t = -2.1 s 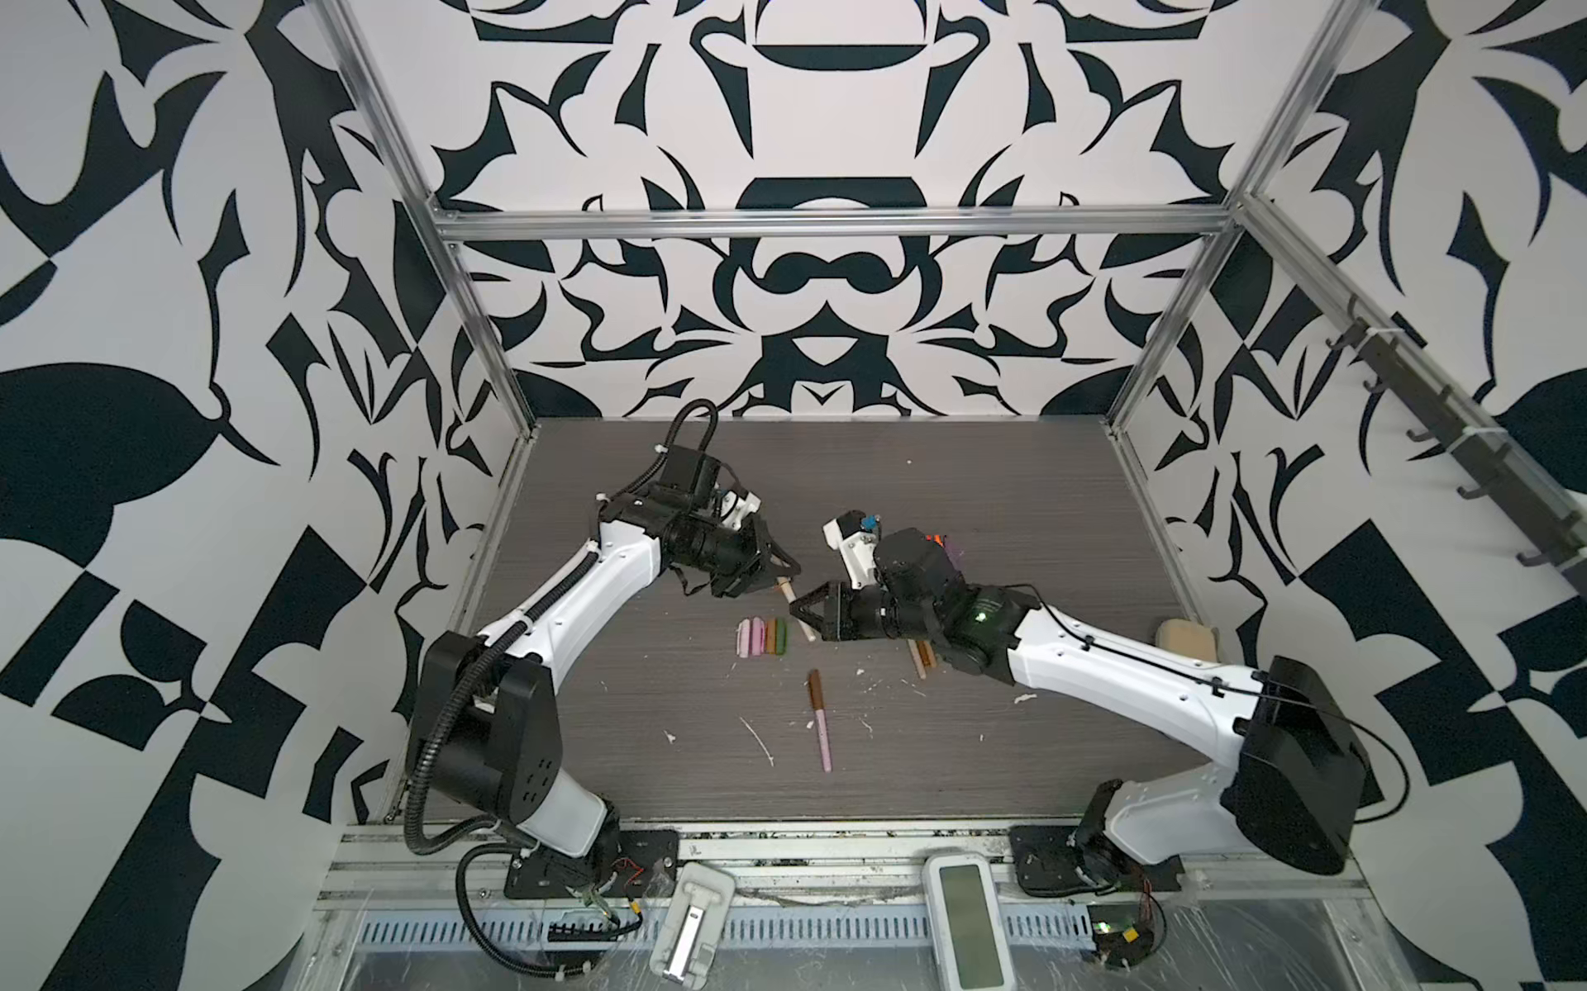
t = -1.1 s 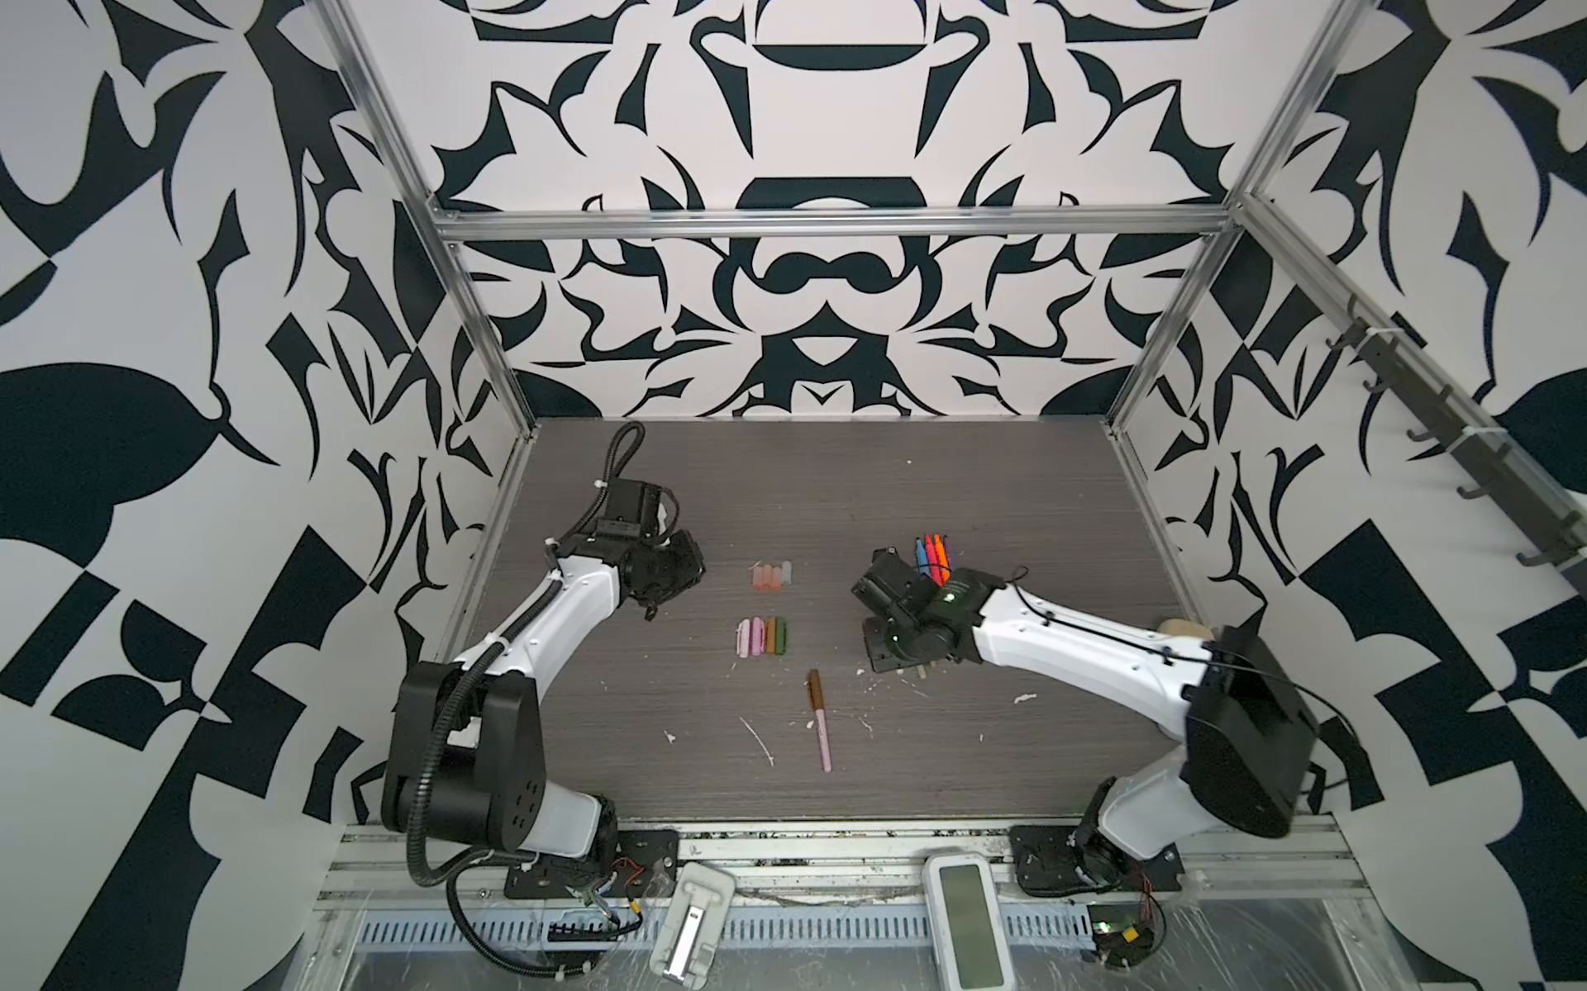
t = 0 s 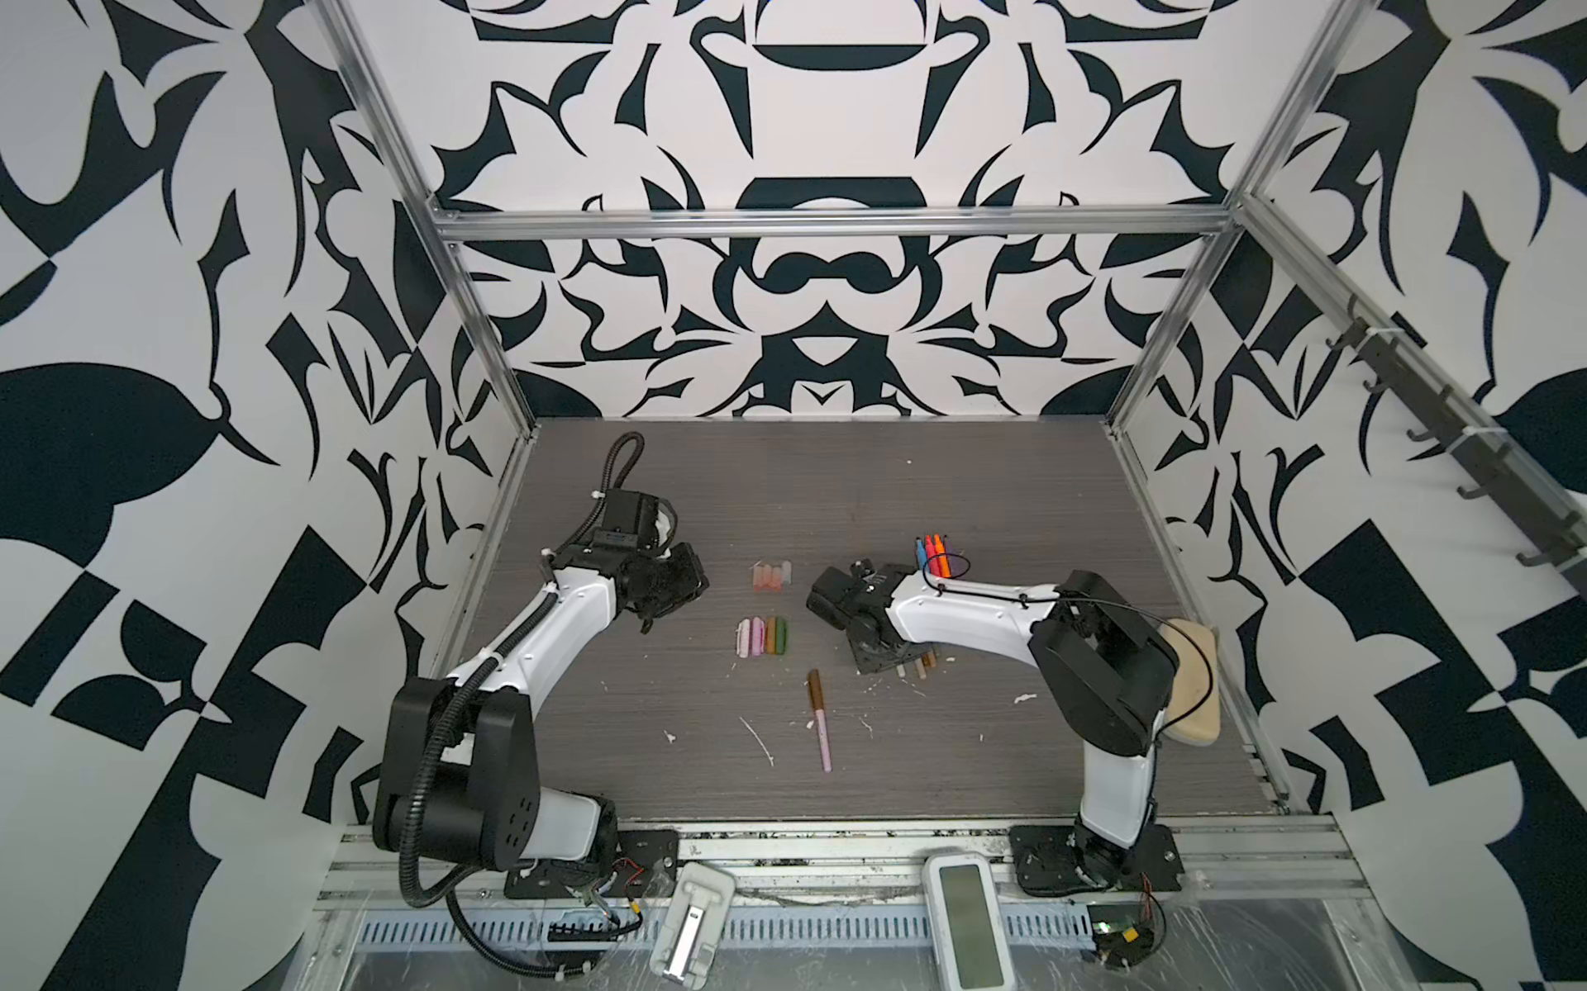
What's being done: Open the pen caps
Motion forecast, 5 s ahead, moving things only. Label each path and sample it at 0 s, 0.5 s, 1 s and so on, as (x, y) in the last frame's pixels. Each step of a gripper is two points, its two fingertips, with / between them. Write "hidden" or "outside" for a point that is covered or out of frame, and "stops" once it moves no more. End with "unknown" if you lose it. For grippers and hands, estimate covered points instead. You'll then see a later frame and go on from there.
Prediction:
robot's left gripper: (699, 587)/(706, 583) (699, 587)/(706, 583) (703, 622)/(710, 619) (722, 634)/(734, 629) (713, 645)/(730, 638) (713, 616)/(732, 609) (721, 619)/(737, 612) (730, 625)/(742, 621) (720, 614)/(739, 607) (714, 599)/(735, 591) (714, 612)/(735, 605)
robot's right gripper: (889, 650)/(902, 645) (895, 646)/(907, 641) (898, 651)/(909, 647) (896, 664)/(904, 661) (896, 666)/(903, 663) (895, 666)/(903, 663) (894, 667)/(902, 664) (894, 667)/(901, 665) (860, 694)/(869, 689) (829, 737)/(840, 734) (814, 745)/(826, 742)

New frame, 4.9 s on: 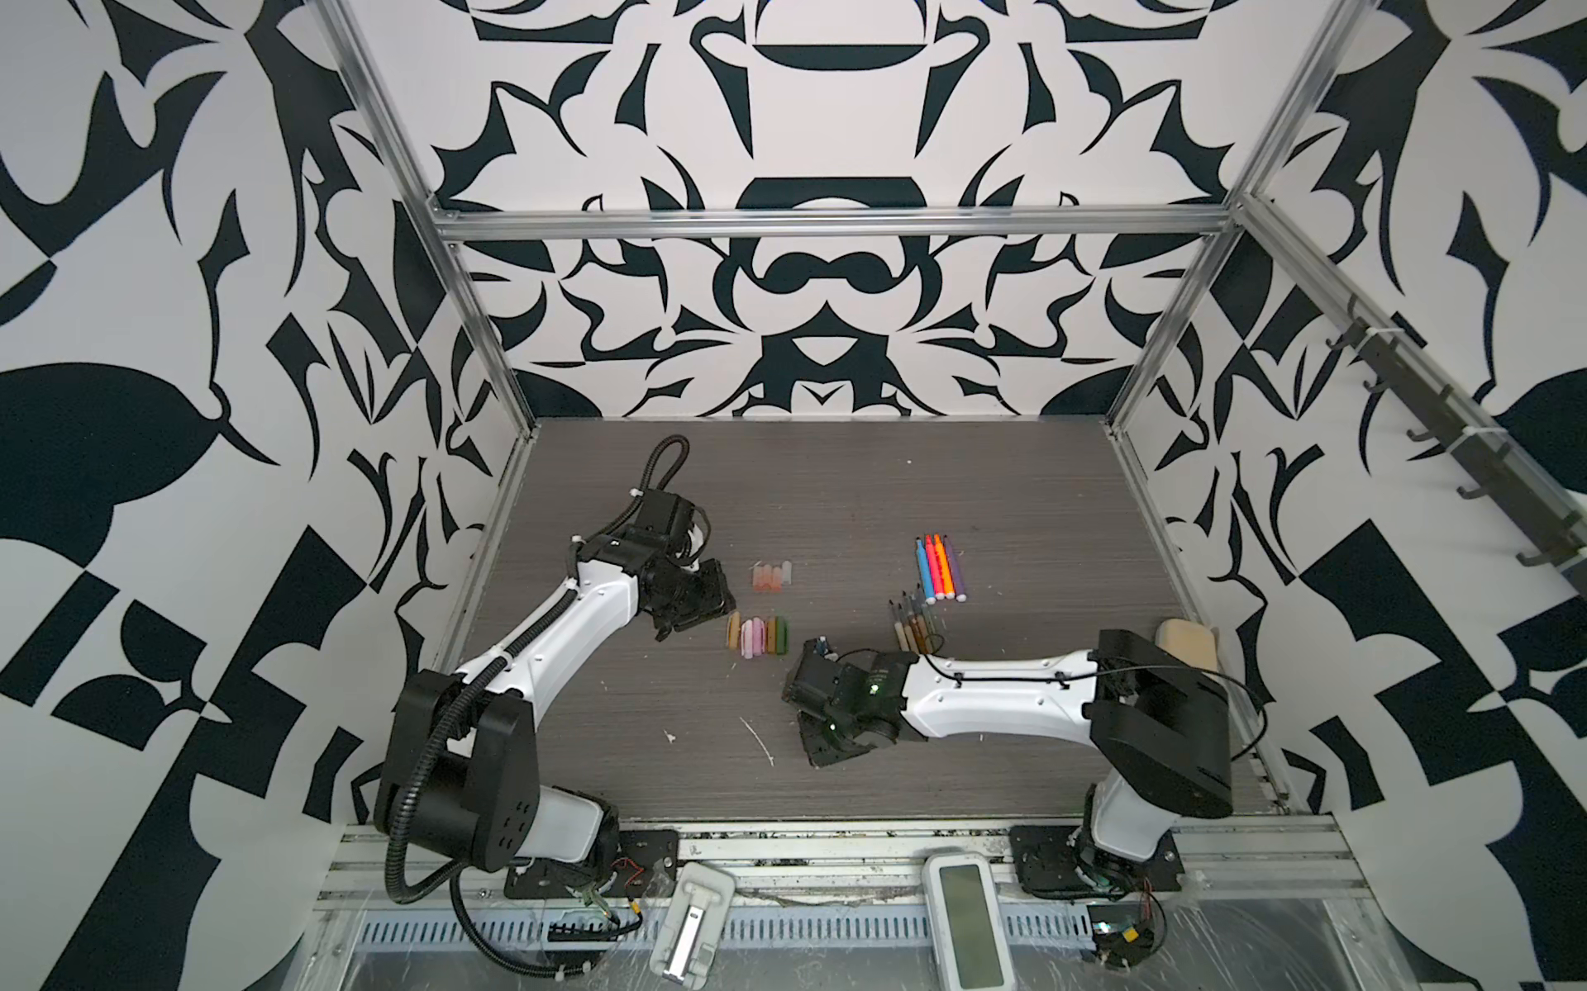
pink pen: hidden hidden hidden hidden hidden (860, 661) (864, 664) (864, 670) (865, 671) (848, 694) hidden
brown pen cap: hidden hidden hidden hidden hidden (853, 622) (857, 627) (856, 632) (858, 634) (798, 525) (719, 585)
robot's left gripper: (714, 613)/(735, 605) (714, 611)/(734, 604) (713, 614)/(734, 606) (717, 623)/(737, 613) (785, 656)/(808, 643) (829, 653)/(851, 638) (840, 642)/(859, 627) (857, 636)/(866, 630) (864, 638)/(869, 634) (802, 522)/(806, 518) (717, 580)/(724, 577)
robot's right gripper: (815, 746)/(827, 742) (812, 754)/(830, 748) (801, 752)/(818, 746) (817, 750)/(825, 748) (874, 712)/(877, 711) (859, 688)/(862, 687) (876, 683)/(879, 683) (863, 691)/(866, 691) (857, 683)/(867, 684) (844, 703)/(848, 703) (869, 657)/(873, 656)

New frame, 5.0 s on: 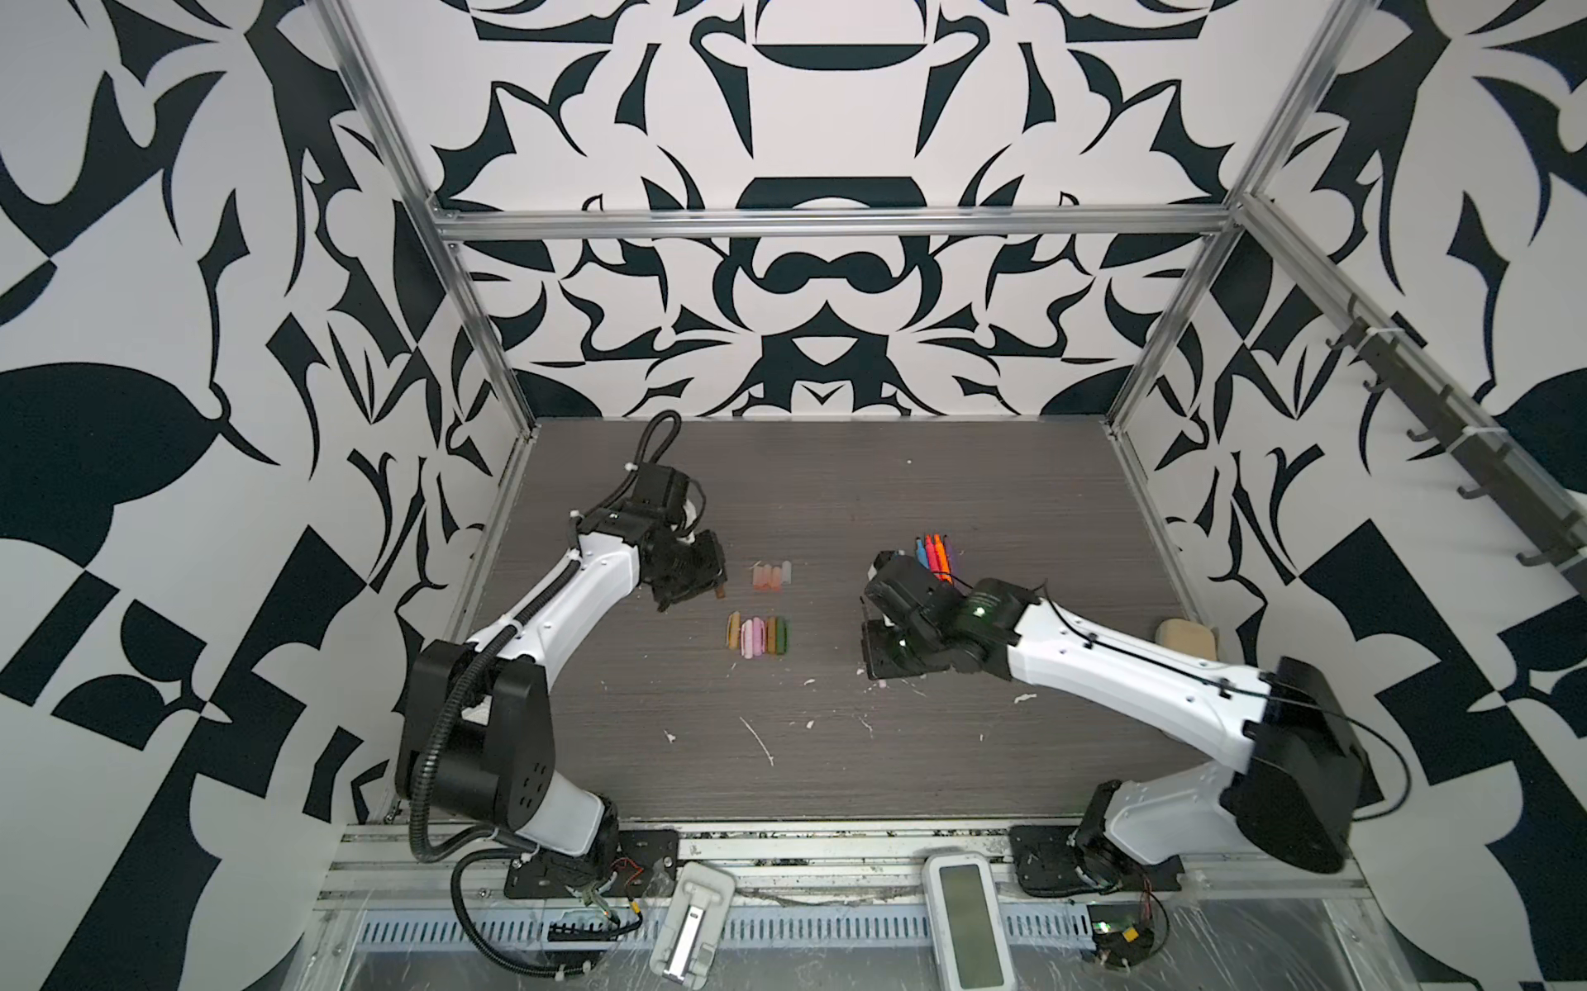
brown pen cap: (719, 585) (702, 622) (704, 637) (709, 637) (718, 634) stops
robot's left gripper: (717, 580)/(724, 577) (701, 621)/(708, 618) (702, 636)/(709, 633) (707, 637)/(714, 635) (707, 636)/(727, 628) (627, 575)/(687, 554) (579, 592)/(645, 572) (560, 604)/(626, 586) (549, 568)/(610, 549) stops
robot's right gripper: (869, 657)/(873, 656) (886, 652)/(890, 651) (879, 652)/(900, 645) (891, 638)/(915, 631) (902, 650)/(924, 644) (965, 591)/(1021, 585) (1010, 588)/(1078, 584) (1009, 594)/(1074, 595) (1007, 562)/(1072, 566) stops

